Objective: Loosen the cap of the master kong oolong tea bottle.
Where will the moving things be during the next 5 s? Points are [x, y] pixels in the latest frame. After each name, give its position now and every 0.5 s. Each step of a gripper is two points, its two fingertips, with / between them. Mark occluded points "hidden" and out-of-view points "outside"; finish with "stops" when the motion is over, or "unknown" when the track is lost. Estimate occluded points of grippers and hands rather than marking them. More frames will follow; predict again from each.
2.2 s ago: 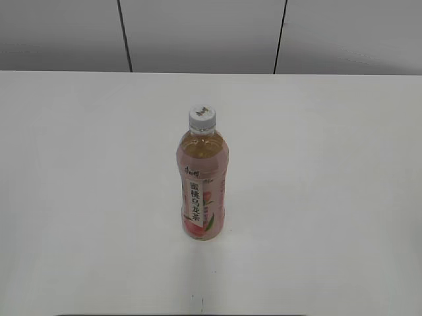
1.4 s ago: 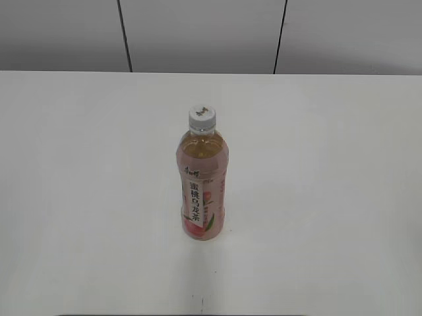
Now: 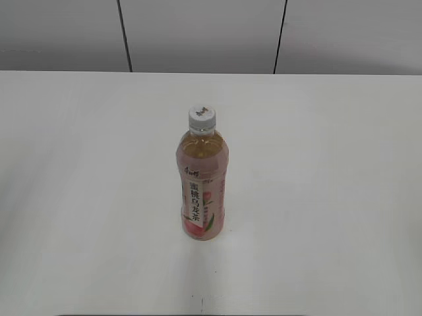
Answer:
pink oolong tea bottle: [202, 180] [202, 180] [202, 180] [202, 180] [202, 180] [202, 180] [202, 180] [202, 180] [201, 179] [197, 175] [193, 171]
white bottle cap: [202, 117] [202, 117] [202, 117] [202, 117] [202, 117] [202, 117] [202, 117] [202, 117] [198, 114] [190, 106] [185, 102]
robot's left gripper: outside outside [40, 139]/[57, 146] [109, 191]/[131, 218] [139, 225]/[162, 255] [169, 190]/[193, 217] [187, 175]/[211, 199] [200, 165]/[225, 187] [201, 162]/[226, 183] [199, 161]/[219, 176] [200, 162]/[217, 174]

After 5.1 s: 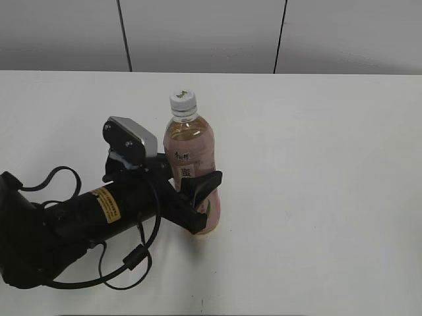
pink oolong tea bottle: [193, 171] [193, 171] [193, 171] [194, 172] [205, 182] [212, 189] [239, 188] [239, 190] stops
white bottle cap: [183, 101] [183, 101] [184, 101] [185, 102] [203, 118] [215, 129] [247, 128] [247, 130] stops
robot's left gripper: [200, 161]/[217, 174] [200, 161]/[217, 174] [200, 161]/[217, 174] [201, 163]/[219, 176] [215, 175]/[231, 193] [218, 176]/[232, 197] [246, 175]/[259, 199] [248, 181]/[262, 203] stops
robot's right gripper: outside outside outside outside [406, 141]/outside [321, 123]/[350, 119] [276, 64]/[311, 62] [252, 126]/[287, 118] [233, 121]/[268, 115] [235, 133]/[263, 125] [241, 135]/[255, 124]

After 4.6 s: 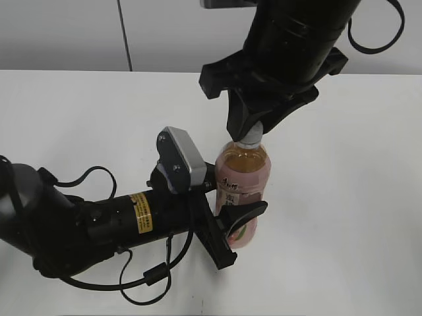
robot's right gripper: [238, 133]/[258, 127] [246, 137]/[250, 120] [252, 138]/[241, 119] [234, 135]/[239, 99] [218, 78]/[263, 74] [222, 122]/[265, 117] [221, 130]/[263, 125] [232, 130]/[254, 127] [244, 138]/[240, 119] [246, 140]/[236, 119] [227, 131]/[244, 100]

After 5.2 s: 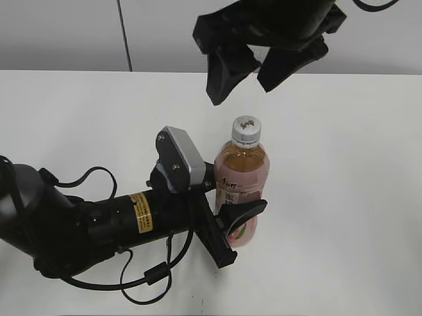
white bottle cap: [247, 128] [247, 129] [249, 130] [246, 128] [247, 115] [279, 97] [391, 174] [365, 221] [331, 234] [328, 236] [328, 236]
robot's left gripper: [248, 179]/[262, 201] [248, 179]/[262, 201] [248, 179]/[262, 201] [248, 179]/[262, 201] [247, 179]/[261, 200] [247, 178]/[261, 200] [247, 178]/[261, 200] [247, 179]/[261, 200] [248, 179]/[261, 200] [245, 176]/[263, 202] [223, 177]/[245, 206]
robot's right gripper: [219, 96]/[261, 86] [227, 132]/[273, 126] [237, 132]/[259, 129] [250, 139]/[246, 120] [254, 138]/[242, 119] [286, 76]/[297, 60] [386, 192]/[406, 188] [343, 229]/[361, 229] [318, 234]/[342, 235] [315, 222]/[350, 223] [320, 213]/[355, 214]

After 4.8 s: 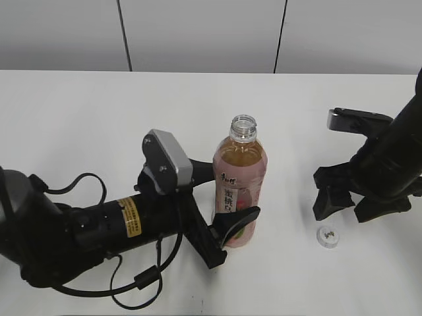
robot's left gripper: [232, 176]/[253, 206] [206, 178]/[228, 208] [170, 141]/[198, 166] [88, 120]/[122, 133] outside/[11, 138] outside outside stops
robot's right gripper: [319, 217]/[354, 217] [323, 207]/[358, 208] [324, 208]/[359, 207] [328, 213]/[363, 211] [405, 214]/outside outside/[229, 11] outside stops

